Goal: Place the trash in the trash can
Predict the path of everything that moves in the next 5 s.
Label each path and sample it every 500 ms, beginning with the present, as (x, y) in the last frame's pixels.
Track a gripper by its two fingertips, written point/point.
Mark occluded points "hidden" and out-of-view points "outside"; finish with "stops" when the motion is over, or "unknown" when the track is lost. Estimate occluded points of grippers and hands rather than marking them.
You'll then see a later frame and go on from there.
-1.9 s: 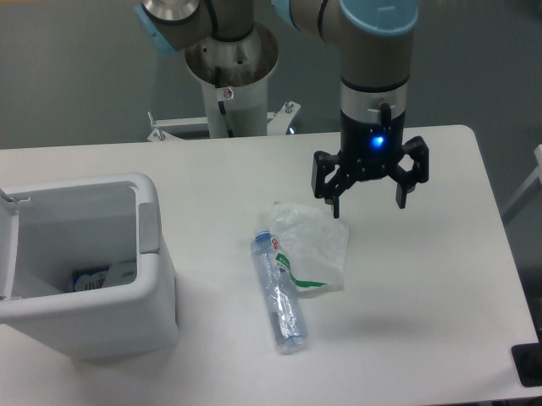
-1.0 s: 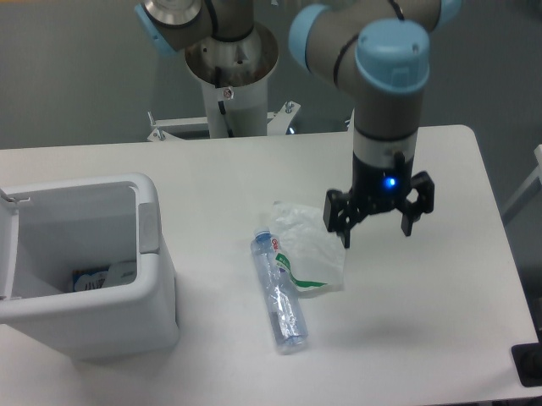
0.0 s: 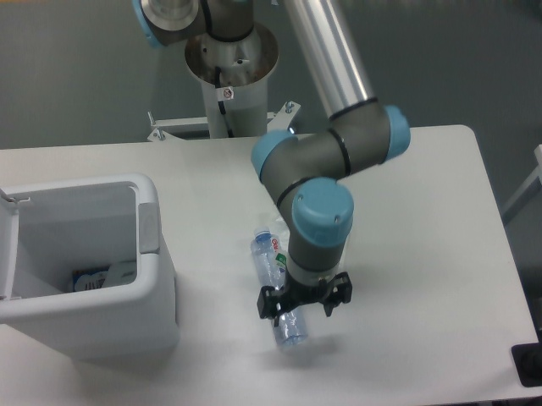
clear plastic bottle: (279, 291) (279, 291) (278, 291) (276, 292) (291, 282) (290, 267) (215, 237) (128, 228) (70, 245) (71, 270) (76, 282)
gripper: (329, 305)/(282, 315) (322, 317)/(277, 326) (319, 319)/(275, 327) (308, 323)/(280, 328) (324, 315)/(299, 320) (335, 283)/(300, 285) (269, 245)/(223, 239) (162, 228)/(113, 217) (92, 265)/(48, 250) (103, 269)/(33, 243) (188, 235)/(113, 216)

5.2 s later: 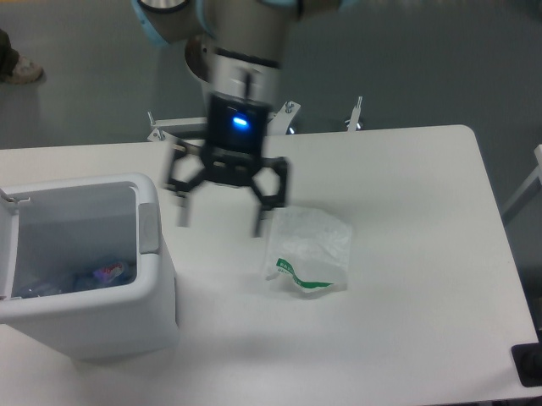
white plastic bag with green stripe: (309, 249) (309, 249) (309, 249) (309, 249) (309, 251) (304, 262) (318, 269) (294, 234) (229, 210) (163, 218) (97, 226)
gripper: (260, 226)/(195, 218) (324, 231)/(276, 236) (323, 242)/(279, 247) (308, 253)/(265, 257) (294, 262)/(279, 263) (298, 268)/(298, 268) (334, 256)/(334, 256) (317, 193)/(317, 193) (154, 113)/(154, 113) (63, 150)/(63, 150) (72, 181)/(72, 181)

